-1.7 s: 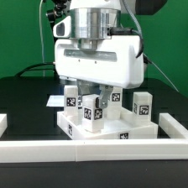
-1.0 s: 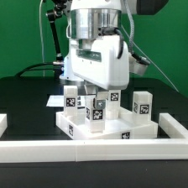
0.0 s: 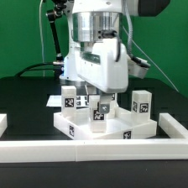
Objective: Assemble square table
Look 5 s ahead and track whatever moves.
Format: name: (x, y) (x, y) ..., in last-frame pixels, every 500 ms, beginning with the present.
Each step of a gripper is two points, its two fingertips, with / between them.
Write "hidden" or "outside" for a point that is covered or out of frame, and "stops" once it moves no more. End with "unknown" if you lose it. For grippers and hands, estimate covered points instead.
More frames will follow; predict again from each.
white table leg: (98, 115) (98, 115) (98, 115) (98, 115) (98, 115) (98, 115) (98, 115) (99, 115) (101, 115) (102, 115) (103, 115)
white square tabletop: (105, 124) (105, 124) (105, 124) (105, 124) (105, 124) (105, 124) (105, 124) (104, 124) (102, 124) stops
white table leg: (141, 107) (141, 107) (141, 107) (141, 107) (141, 107) (142, 107) (142, 107) (141, 106) (139, 105) stops
white table leg: (109, 98) (109, 98) (109, 98) (109, 98) (109, 98) (109, 98) (109, 98) (107, 98) (103, 96) (101, 96) (101, 96)
gripper: (94, 104)/(102, 111) (89, 105)/(112, 111) (85, 106)/(117, 110) (82, 107)/(116, 108) (87, 108)/(108, 108) (90, 108)/(105, 108) (93, 107)/(106, 109) (95, 107)/(104, 110) (101, 107)/(104, 111) (102, 107)/(105, 111) (97, 106)/(117, 113)

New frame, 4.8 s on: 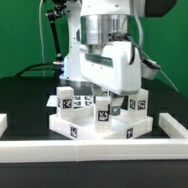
white table leg: (103, 115) (103, 115) (103, 115) (103, 115) (103, 115) (104, 115) (105, 115) (106, 115) (107, 115) stops
white table leg: (101, 96) (101, 96) (101, 96) (101, 96) (101, 96) (100, 96) (98, 96) (96, 96) stops
gripper: (100, 106)/(112, 113) (90, 107)/(117, 112) (90, 108)/(124, 110) (89, 108)/(123, 108) (94, 108)/(115, 108) (97, 108)/(112, 108) (99, 107)/(111, 110) (102, 107)/(110, 110) (105, 107)/(108, 110) (105, 106)/(109, 111) (98, 105)/(119, 112)

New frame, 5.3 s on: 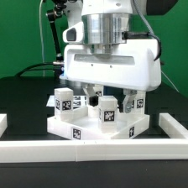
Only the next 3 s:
white square tabletop: (99, 123) (99, 123) (99, 123) (98, 123) (98, 123) (105, 124) (114, 125)
white table leg: (64, 105) (64, 105) (64, 105) (63, 105) (63, 105) (70, 104) (78, 103)
white table leg: (135, 103) (135, 103) (135, 103) (135, 103) (135, 103) (142, 105) (150, 108)
white table leg: (95, 96) (95, 96) (95, 96) (95, 96) (94, 96) (105, 97) (119, 98)
gripper: (96, 106)/(122, 111) (93, 107)/(126, 109) (90, 108)/(125, 108) (98, 108)/(114, 108) (99, 108)/(114, 109) (99, 107)/(110, 110) (102, 107)/(109, 110)

